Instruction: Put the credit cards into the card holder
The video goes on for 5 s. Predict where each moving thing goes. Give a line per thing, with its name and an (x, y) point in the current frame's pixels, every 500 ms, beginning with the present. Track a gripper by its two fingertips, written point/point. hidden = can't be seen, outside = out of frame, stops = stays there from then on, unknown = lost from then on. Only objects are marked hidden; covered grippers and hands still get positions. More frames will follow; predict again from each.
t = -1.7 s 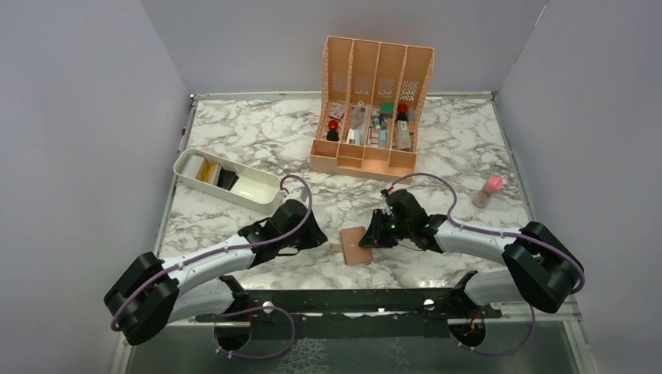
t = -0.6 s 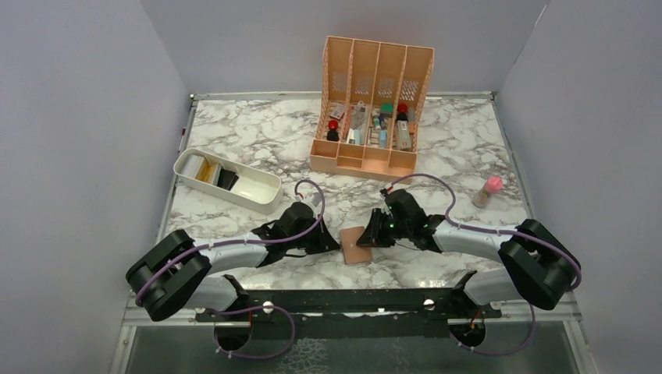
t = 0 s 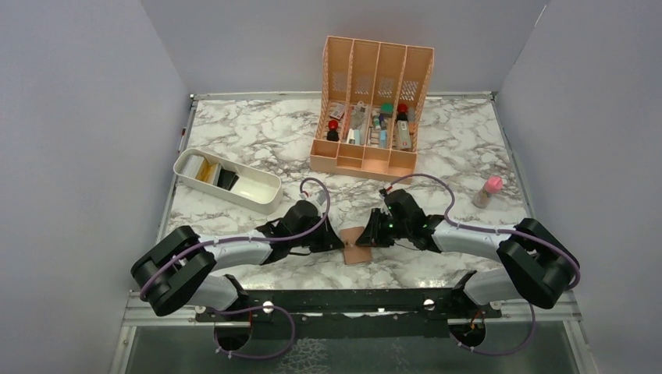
robot's left gripper: (344, 245)/(344, 245) (346, 244)/(346, 244) (346, 244)/(346, 244) (346, 245)/(346, 245) (347, 244)/(347, 244) (345, 236)/(346, 236) (351, 232)/(352, 232) (351, 232)/(352, 232) (350, 232)/(351, 232) (354, 235)/(354, 235) (350, 245)/(350, 245)

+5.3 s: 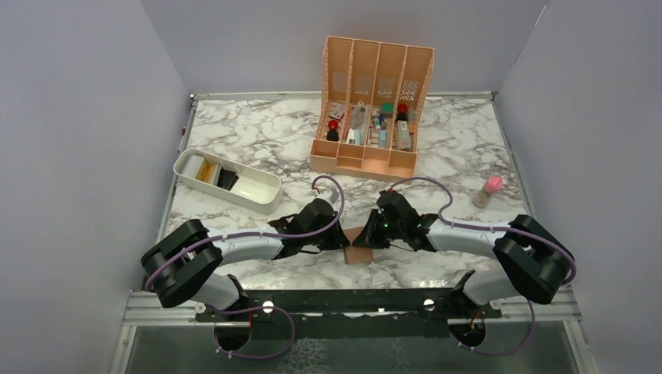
robot's right gripper: (356, 244)/(356, 244) (356, 243)/(358, 244) (368, 239)/(369, 239) (363, 239)/(363, 239) (358, 241)/(360, 242) (356, 242)/(359, 242) (357, 241)/(357, 241) (358, 243)/(358, 243) stops

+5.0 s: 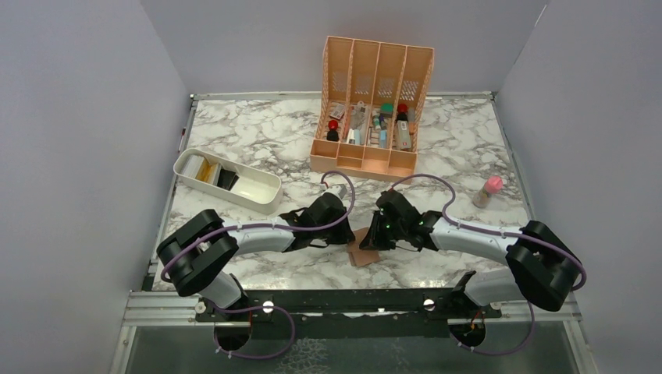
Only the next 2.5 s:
robot's left gripper: (352, 237)/(354, 237) (352, 237)/(354, 237) (346, 238)/(348, 239) (343, 241)/(345, 241) (322, 215)/(342, 218) (282, 183)/(307, 189)
robot's right gripper: (362, 246)/(362, 246) (361, 247)/(361, 247) (360, 248)/(360, 248) (360, 244)/(367, 246) (363, 236)/(388, 236) (405, 189)/(432, 190)

